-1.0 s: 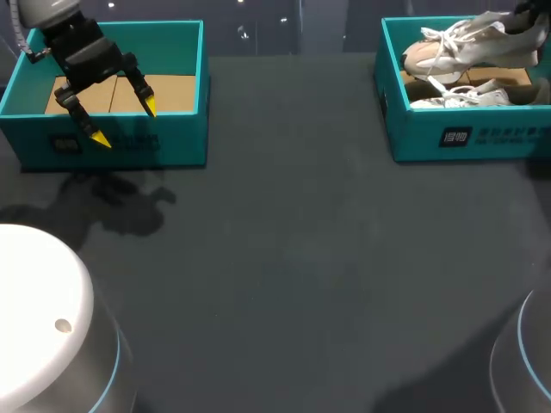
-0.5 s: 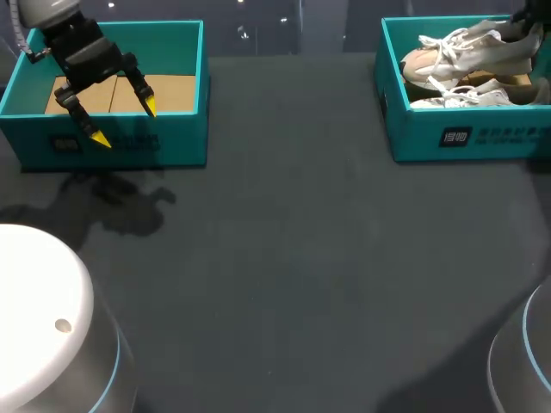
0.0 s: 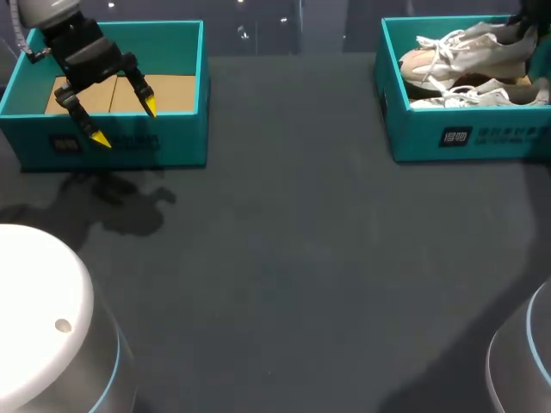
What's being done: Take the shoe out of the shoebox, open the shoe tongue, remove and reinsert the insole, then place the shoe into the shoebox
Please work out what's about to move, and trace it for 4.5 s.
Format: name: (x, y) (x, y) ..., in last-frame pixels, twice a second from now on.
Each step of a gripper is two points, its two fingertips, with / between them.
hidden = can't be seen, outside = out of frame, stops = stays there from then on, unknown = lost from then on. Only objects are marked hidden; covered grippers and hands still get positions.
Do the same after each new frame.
white lace-up sneaker: (469, 57) (467, 60) (466, 65) stops
robot's left gripper: (150, 119)/(111, 146) (150, 119)/(111, 146) (150, 119)/(111, 146) (150, 119)/(111, 146) (150, 119)/(111, 146) (150, 119)/(111, 146) (145, 106)/(113, 136) (121, 85)/(106, 117) (107, 77)/(109, 113) (79, 73)/(100, 102)
robot's right gripper: (525, 46)/(533, 43) (522, 51)/(529, 49) (517, 59)/(524, 56) (513, 66)/(520, 64) (508, 68)/(522, 64) (499, 61)/(532, 52) (497, 45)/(532, 34) (495, 39)/(532, 27) (497, 38)/(535, 26) (496, 40)/(538, 30)

